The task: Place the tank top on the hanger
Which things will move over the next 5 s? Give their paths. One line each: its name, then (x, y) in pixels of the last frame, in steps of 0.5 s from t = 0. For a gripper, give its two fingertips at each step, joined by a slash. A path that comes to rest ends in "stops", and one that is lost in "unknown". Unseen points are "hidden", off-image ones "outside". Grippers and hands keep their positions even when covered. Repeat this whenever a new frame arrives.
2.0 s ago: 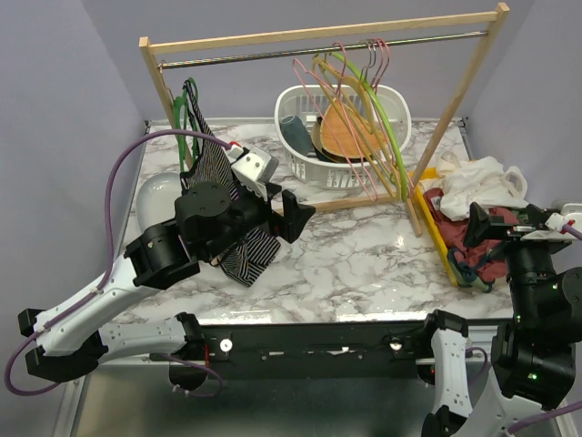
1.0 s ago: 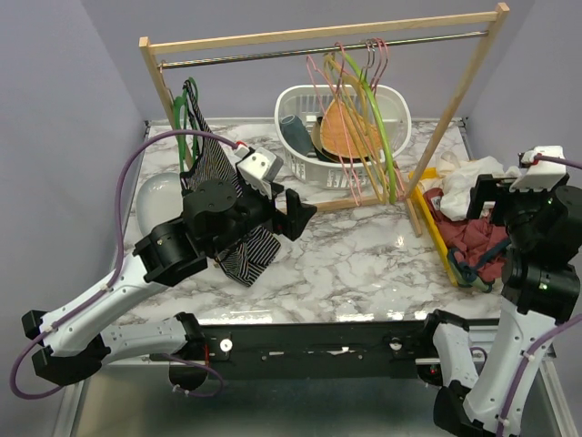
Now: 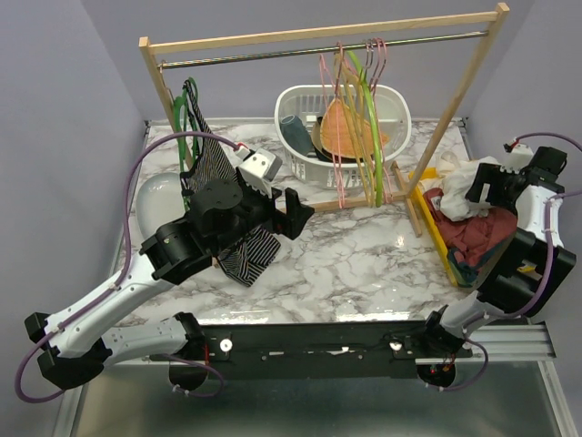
white tank top: (476, 186) (476, 186) (476, 186) (476, 186) (476, 184) (486, 172) (418, 233) (377, 270) (360, 281) stops
robot's left gripper: (282, 191)/(313, 207) (285, 192)/(315, 207) (280, 194)/(310, 209) (275, 196)/(304, 211) (277, 195)/(306, 211) (278, 191)/(305, 206) (281, 193)/(307, 209) (287, 201)/(310, 218) (310, 247)/(324, 270) (334, 306)/(346, 337) (362, 279)/(375, 308)
robot's right gripper: (467, 195)/(495, 200) (477, 196)/(483, 197) (483, 191)/(483, 191) (458, 199)/(474, 200) (478, 185)/(478, 185) (523, 120)/(523, 120) (440, 192)/(440, 192) (372, 253)/(374, 247) (373, 260)/(385, 238) (391, 255)/(409, 241) (397, 255)/(403, 251)

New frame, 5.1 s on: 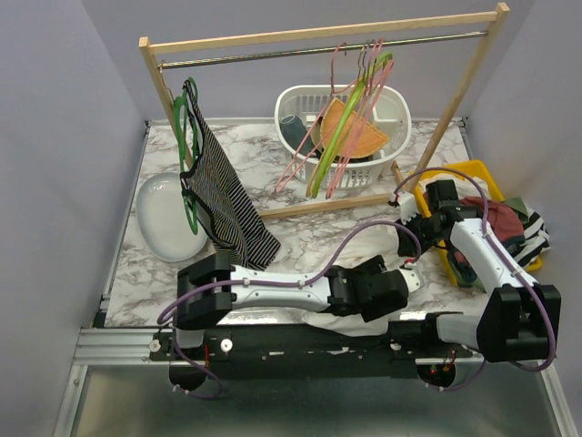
white tank top: (362, 281) (366, 272) (367, 263) (356, 277) (356, 279) (356, 277) (356, 271) (356, 271) (357, 272) (359, 274) (362, 266)
robot's left gripper: (361, 276)/(373, 302) (347, 277)/(347, 277) (312, 255)/(330, 277) (301, 259)/(321, 287) (312, 276)/(331, 301) (356, 285)/(366, 318) (361, 284)/(360, 308) (358, 282)/(358, 287) (354, 276)/(354, 276) (344, 268)/(344, 268) (337, 245)/(337, 245)
robot's right gripper: (399, 253)/(401, 252) (406, 227)/(406, 227) (407, 192)/(407, 192) (357, 243)/(357, 243) (345, 254)/(347, 239) (383, 257)/(396, 236) (400, 257)/(413, 239) (401, 244)/(411, 231) (398, 238)/(399, 236) (401, 234)/(401, 234) (435, 184)/(435, 184)

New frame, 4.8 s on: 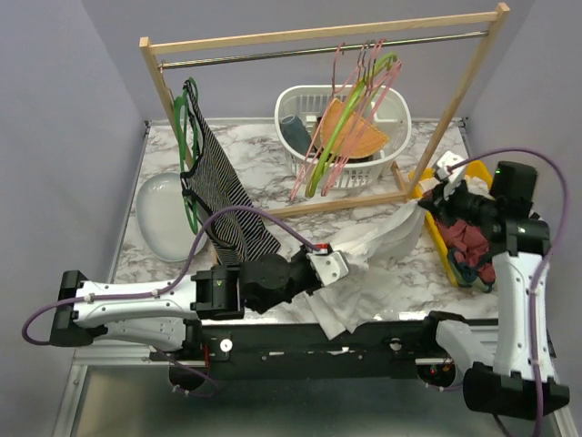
white tank top: (362, 267) (363, 266) (347, 277) (341, 280) stops
pink wire hanger: (326, 120) (327, 120) (328, 120) (329, 120) (331, 120) (329, 120) (324, 119) (319, 113) (321, 115) (295, 145) (272, 194)
robot's left gripper: (341, 256)/(341, 256) (323, 262)/(323, 262) (298, 267)/(314, 290) (285, 217)/(308, 249) (293, 134)/(328, 145) (314, 132)/(333, 137) (321, 137)/(321, 137) (317, 135)/(317, 135) (314, 143)/(314, 143) (286, 164)/(286, 164) (242, 224)/(242, 224)
robot's right gripper: (420, 200)/(420, 200) (420, 203)/(420, 203) (387, 239)/(397, 229) (382, 241)/(394, 225) (382, 241)/(394, 224) (382, 241)/(394, 224) (382, 241)/(394, 224) (382, 241)/(394, 224) (382, 241)/(394, 223) (383, 245)/(393, 224) (390, 247)/(401, 220)

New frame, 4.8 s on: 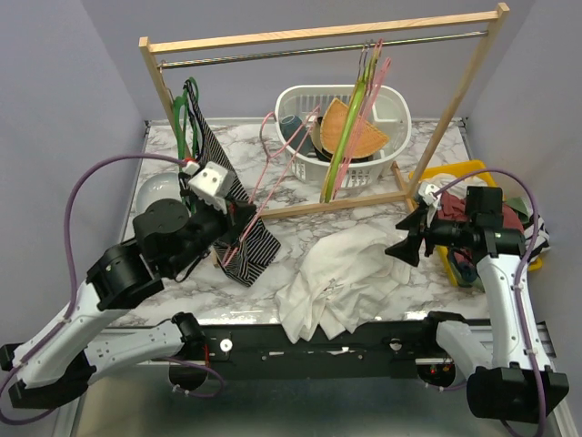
pink wire hanger: (270, 179) (274, 223) (285, 268) (326, 266) (356, 259) (382, 259) (392, 264) (395, 268) stops
robot's left gripper: (256, 204)/(256, 204) (247, 248)/(247, 248) (259, 287)/(259, 287) (304, 278)/(304, 278) (329, 266)/(329, 266) (294, 249)/(310, 270) (286, 290)/(301, 299) (301, 303)/(319, 314) (305, 304)/(305, 304) (300, 297)/(312, 303) (303, 302)/(310, 305)
robot's right gripper: (386, 250)/(396, 226) (393, 254)/(404, 222) (391, 261)/(396, 222) (377, 273)/(372, 236) (367, 253)/(367, 253) (392, 256)/(392, 256) (403, 262)/(403, 262) (406, 266)/(406, 266) stops

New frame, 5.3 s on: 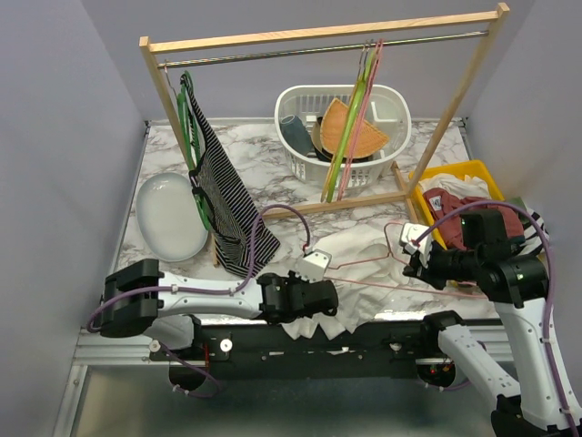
pink wire hanger: (393, 272) (386, 274) (381, 273) (368, 269) (356, 265) (354, 274) (355, 280) (350, 280) (329, 283) (328, 281) (326, 275)
robot's left gripper: (305, 299)/(305, 299) (295, 278)/(295, 278) (298, 275)/(298, 275) (312, 260)/(312, 260) (319, 252)/(319, 252) (308, 248)/(323, 273) (326, 277)/(331, 299) (321, 286)/(321, 286) (301, 295)/(301, 295) stops
robot's right gripper: (404, 270)/(404, 270) (397, 272)/(397, 272) (391, 273)/(391, 273) (375, 269)/(375, 269) (362, 261)/(362, 261) (362, 275)/(362, 275) (364, 275)/(364, 275) (365, 278)/(363, 271) (383, 247)/(394, 229) (376, 248)/(384, 235) (375, 250)/(378, 246)

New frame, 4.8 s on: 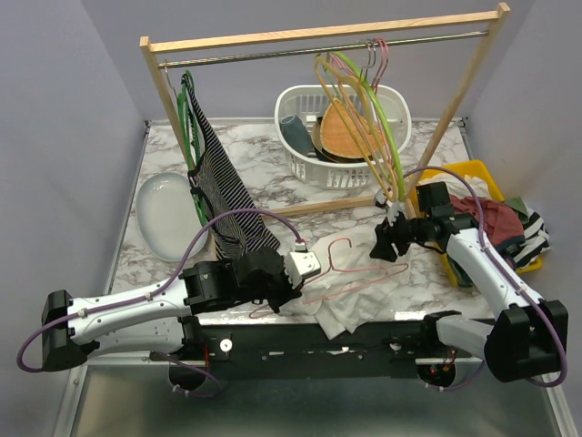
white tank top: (345, 280) (345, 278) (346, 276) (348, 274) (346, 276) (344, 278) (346, 278) (346, 278) (345, 277) (336, 279) (322, 274)
pink wire hanger: (328, 281) (321, 265) (322, 254) (334, 245) (335, 255) (336, 264) (339, 263) (338, 263) (336, 263) (317, 261) (288, 250)
robot's left gripper: (302, 294)/(302, 294) (295, 281)/(295, 281) (290, 271)/(290, 271) (308, 260)/(308, 260) (311, 263)/(311, 263) (304, 280)/(304, 280) (305, 271)/(305, 271) (288, 261)/(292, 289) (289, 284)/(289, 284) (274, 288)/(274, 288) (249, 290)/(249, 290)
robot's right gripper: (370, 254)/(378, 242) (385, 240)/(385, 240) (396, 220)/(396, 220) (397, 235)/(397, 235) (399, 263)/(412, 239) (386, 263)/(387, 230) (376, 259)/(376, 259) (378, 255)/(378, 255) (377, 255)/(377, 255) (383, 265)/(381, 226) (393, 230)/(410, 200)

